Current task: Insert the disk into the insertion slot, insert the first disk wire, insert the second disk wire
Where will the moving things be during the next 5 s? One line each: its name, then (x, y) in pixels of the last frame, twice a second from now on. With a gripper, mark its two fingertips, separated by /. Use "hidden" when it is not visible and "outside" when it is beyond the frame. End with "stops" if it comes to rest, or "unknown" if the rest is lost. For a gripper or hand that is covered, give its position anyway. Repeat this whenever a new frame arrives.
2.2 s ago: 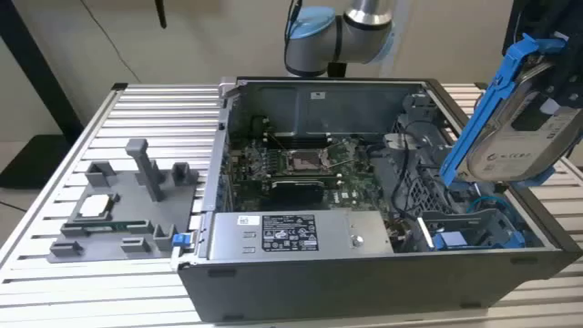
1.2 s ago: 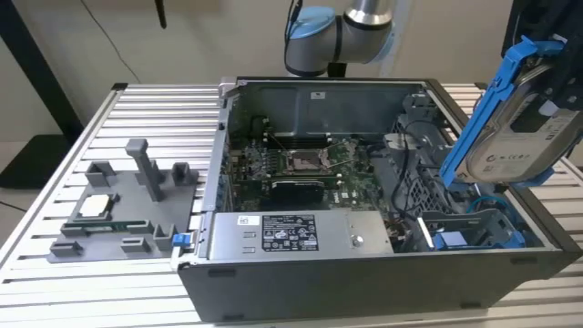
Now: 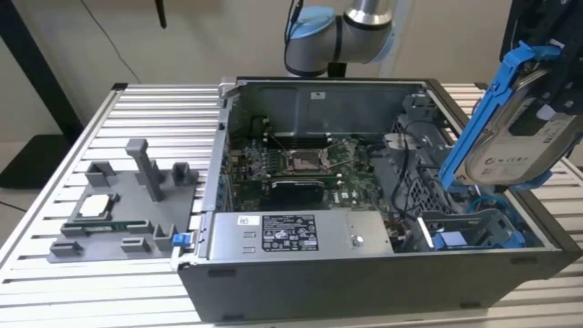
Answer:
hard disk in blue caddy: (530, 121) (529, 123) (527, 126) (525, 132) (524, 137) (522, 140) (521, 142) (520, 145) stops
gripper: (511, 126)/(511, 126) (510, 127)/(510, 127) (509, 130)/(509, 130) (506, 136)/(506, 136) (505, 141)/(505, 141) (503, 145)/(503, 145) (502, 148)/(502, 148) (501, 150)/(501, 150) stops

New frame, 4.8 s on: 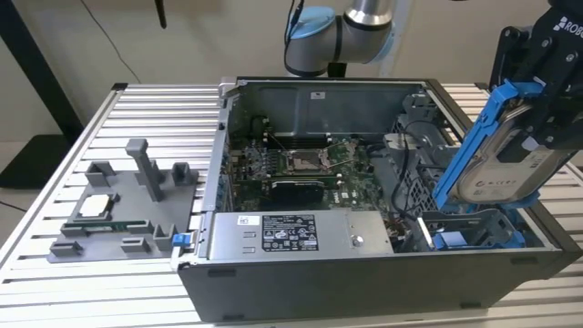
hard disk in blue caddy: (517, 148) (517, 150) (516, 152) (514, 154) (513, 155) (512, 156) (511, 158) (509, 162) (507, 167) (504, 171) (501, 174)
gripper: (500, 152)/(500, 152) (499, 154)/(499, 154) (497, 156)/(497, 156) (496, 158)/(496, 158) (495, 159)/(495, 159) (495, 159)/(495, 159) (493, 161)/(493, 161) (491, 166)/(491, 166) (491, 170)/(491, 170) (489, 175)/(489, 175) (485, 179)/(485, 179)

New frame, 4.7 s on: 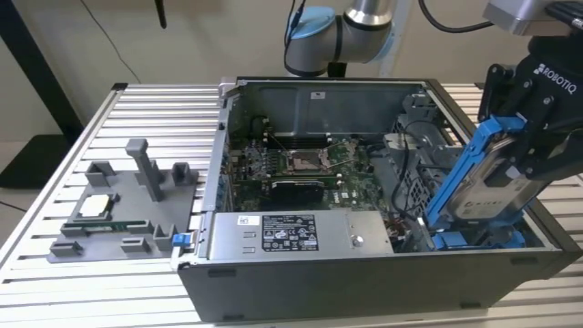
hard disk in blue caddy: (503, 173) (500, 175) (498, 178) (497, 181) (498, 181) (498, 182) (497, 183) (496, 184) (495, 185) (494, 188) (493, 193)
gripper: (487, 177)/(487, 177) (484, 179)/(484, 179) (484, 179)/(484, 179) (482, 182)/(482, 182) (481, 182)/(481, 182) (482, 184)/(482, 184) (479, 188)/(479, 188) (478, 187)/(478, 187) (478, 188)/(478, 188) (477, 190)/(477, 190) (478, 195)/(478, 195)

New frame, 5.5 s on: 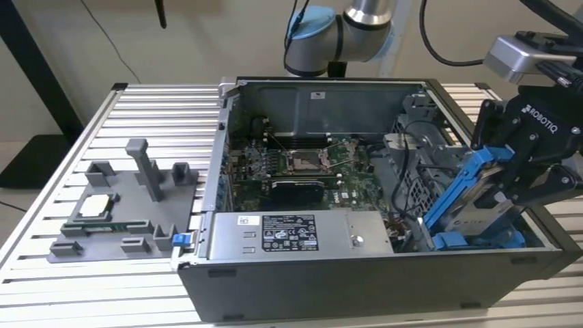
hard disk in blue caddy: (492, 198) (491, 199) (481, 211) (455, 242) (450, 248) stops
gripper: (477, 199)/(477, 199) (477, 200)/(477, 200) (465, 167)/(506, 224) (465, 167)/(506, 224) (467, 164)/(509, 221) (469, 159)/(512, 216) (465, 157)/(506, 213) (460, 153)/(499, 208) (456, 147)/(493, 201) (456, 144)/(492, 196) (454, 146)/(489, 197)

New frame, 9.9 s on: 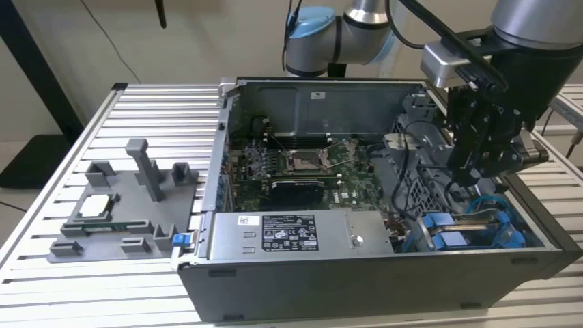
black disk cable: (443, 169) (443, 169) (443, 169) (443, 169) (443, 169) (445, 169) (447, 169) (450, 171) (452, 174) (454, 176) (455, 178)
gripper: (447, 145)/(484, 195) (460, 175)/(460, 175) (460, 175)/(460, 175) (460, 175)/(460, 175) (460, 175)/(460, 175) (465, 176)/(465, 176) (470, 179)/(470, 179) (474, 183)/(474, 183) (477, 187)/(477, 187) (478, 191)/(478, 191) (481, 196)/(481, 196)

